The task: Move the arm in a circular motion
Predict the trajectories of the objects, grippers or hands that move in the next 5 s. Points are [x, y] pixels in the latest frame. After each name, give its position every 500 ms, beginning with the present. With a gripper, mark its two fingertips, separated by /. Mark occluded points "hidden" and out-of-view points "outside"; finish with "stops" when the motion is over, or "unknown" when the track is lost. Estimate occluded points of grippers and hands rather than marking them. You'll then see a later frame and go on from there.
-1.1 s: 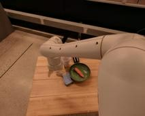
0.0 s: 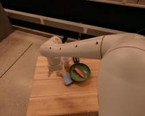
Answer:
robot's right gripper: [50, 76]/[64, 74] [50, 76]/[64, 74] [50, 76]/[64, 74] [50, 76]/[64, 74] [58, 66]/[71, 63] [64, 62]/[77, 59] [75, 58]/[88, 56] [76, 50]/[87, 46] [62, 55]/[72, 49] [51, 60]/[61, 53] [62, 64]/[74, 58]

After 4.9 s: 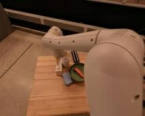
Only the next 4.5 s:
robot's right gripper: [57, 63]/[69, 57] [82, 63]/[95, 59] [79, 55]/[90, 50] [62, 55]/[72, 50] [50, 59]/[61, 53] [53, 64]/[65, 59] [70, 60]/[83, 57] [82, 53]/[95, 52] [73, 51]/[85, 49] [57, 57]/[69, 52]

